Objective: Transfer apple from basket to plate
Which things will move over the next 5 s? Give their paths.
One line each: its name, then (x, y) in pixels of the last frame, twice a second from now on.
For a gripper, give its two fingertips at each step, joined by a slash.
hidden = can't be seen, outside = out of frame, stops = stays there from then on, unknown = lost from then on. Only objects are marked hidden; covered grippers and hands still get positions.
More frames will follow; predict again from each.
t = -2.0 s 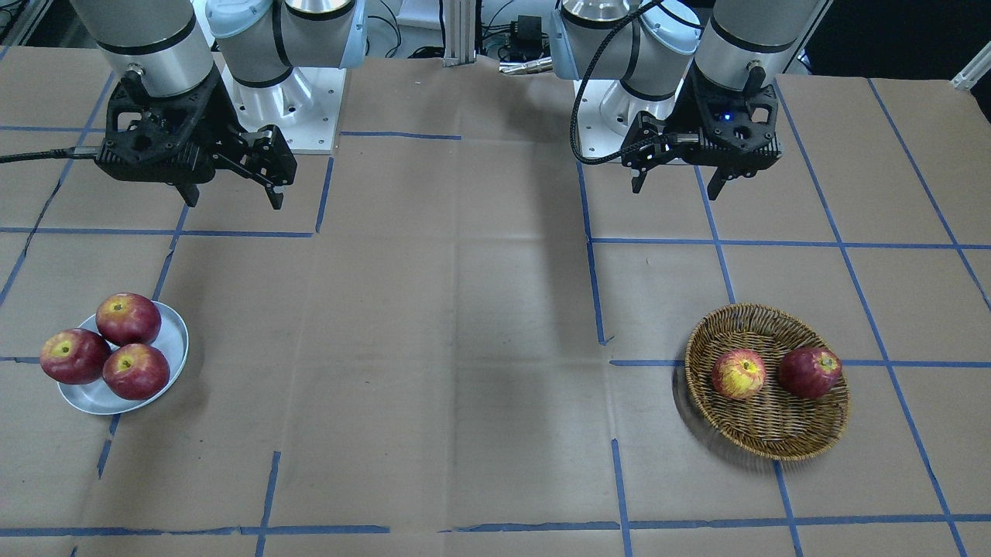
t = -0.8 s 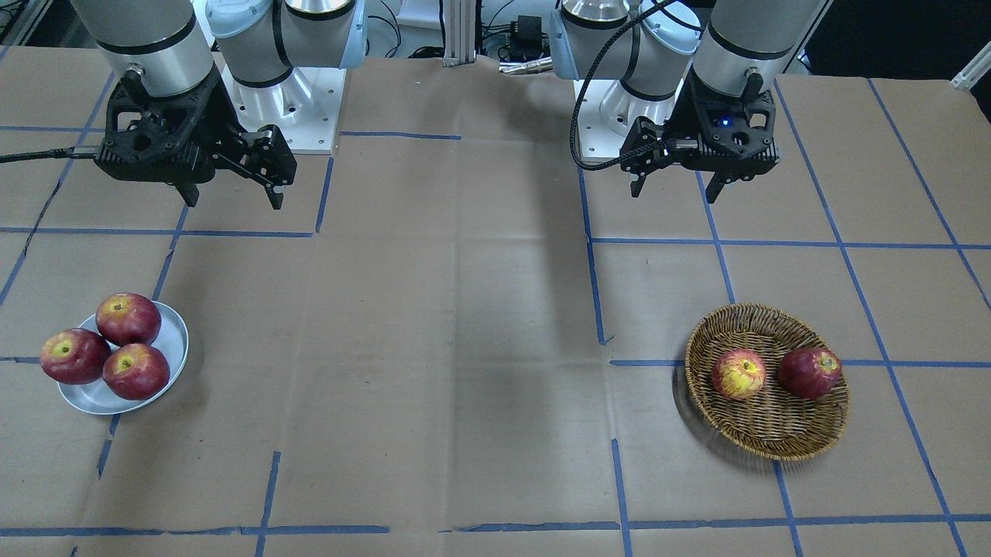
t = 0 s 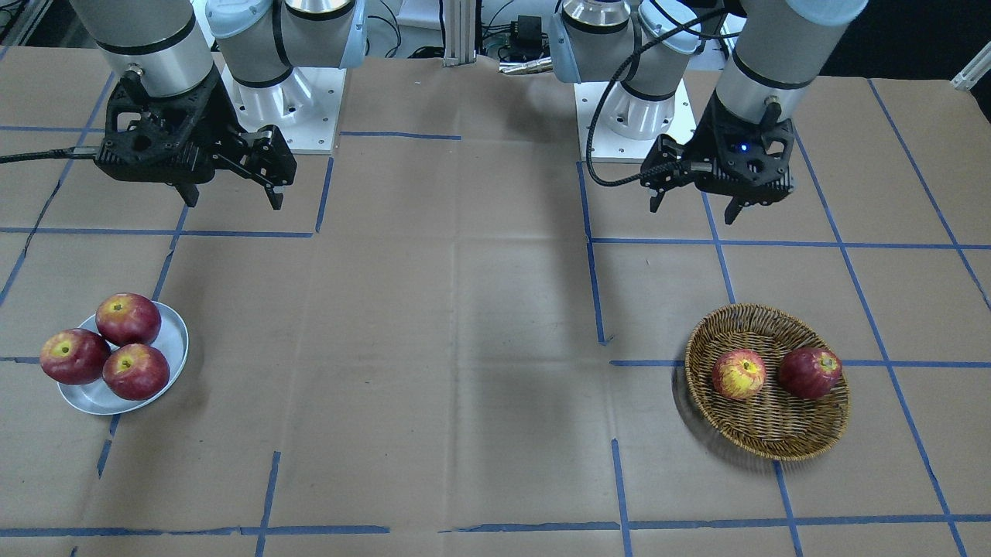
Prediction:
red-yellow apple: (739, 373) (739, 373) (739, 373) (739, 373) (739, 373) (740, 375) (741, 377) (648, 369) (526, 357) (464, 352) (459, 355)
robot's left gripper: (729, 227)/(662, 216) (779, 308)/(713, 293) (793, 368)/(733, 351) (781, 381)/(724, 365) (771, 385)/(716, 371) (751, 379)/(713, 371) (745, 380)/(710, 375) (628, 356)/(591, 356) (514, 349)/(479, 350) (474, 354)/(439, 355) (471, 358)/(434, 359)

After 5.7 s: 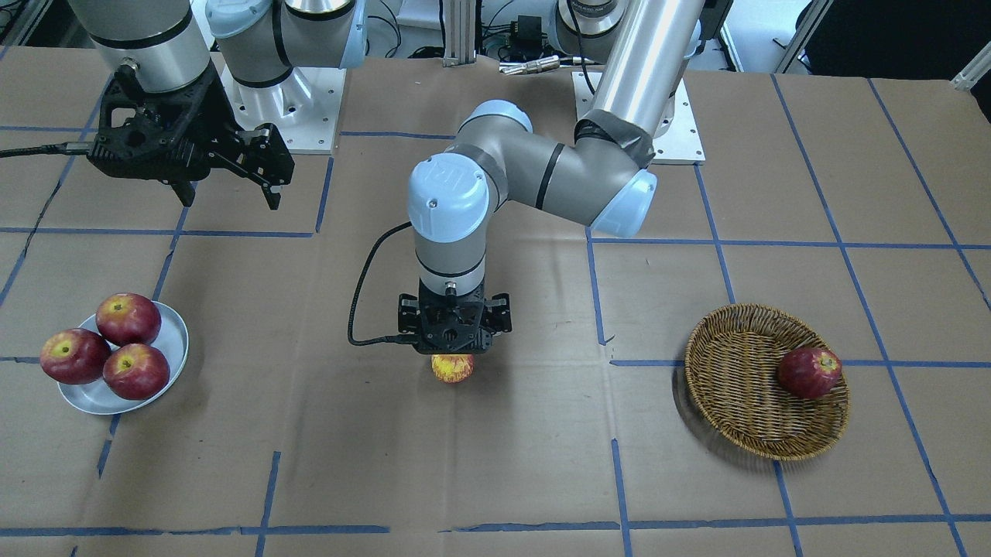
red-yellow apple: (452, 357) (452, 357) (452, 357) (452, 357) hidden hidden hidden hidden (375, 356) (268, 358) (116, 351)
robot's left gripper: (486, 342)/(427, 342) (578, 284)/(509, 282) (676, 214)/(602, 212) (705, 180)/(629, 176) (706, 185)/(632, 182) stops
robot's right gripper: (273, 203)/(195, 200) (278, 217)/(201, 213) (336, 257)/(260, 252) (445, 317)/(375, 312) (484, 346)/(422, 344) (477, 354)/(420, 354) (478, 363)/(424, 363) (471, 368)/(433, 368) (444, 358)/(402, 358) (285, 364)/(235, 366) (105, 356)/(54, 364)

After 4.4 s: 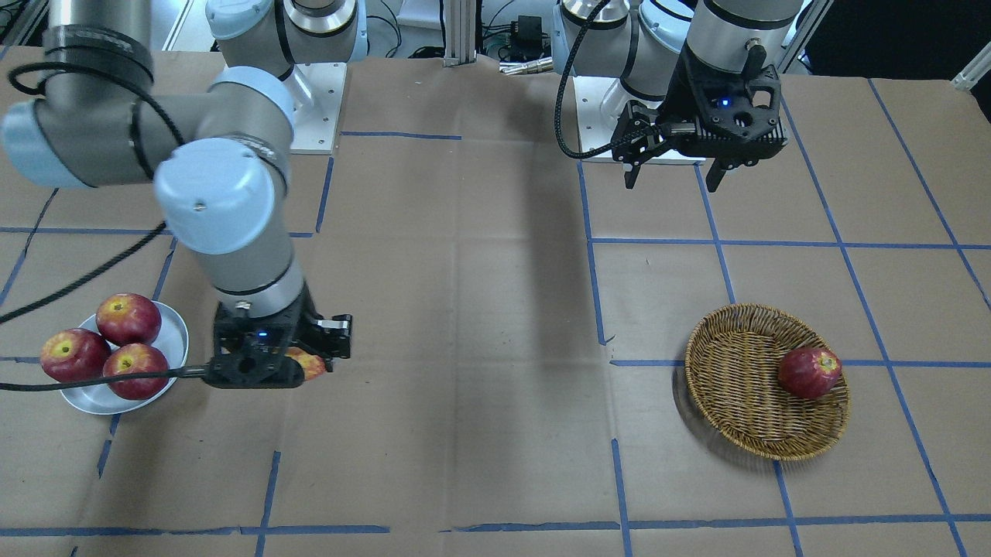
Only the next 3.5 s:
red-yellow apple: (302, 359) (150, 353) (55, 342) (74, 334) (87, 331) (90, 330) stops
robot's right gripper: (329, 363)/(282, 364) (127, 361)/(74, 369) (97, 340)/(51, 349) (115, 337)/(71, 345) (120, 335)/(68, 346) (116, 336)/(48, 349) (117, 330)/(36, 350) (201, 256)/(118, 268)

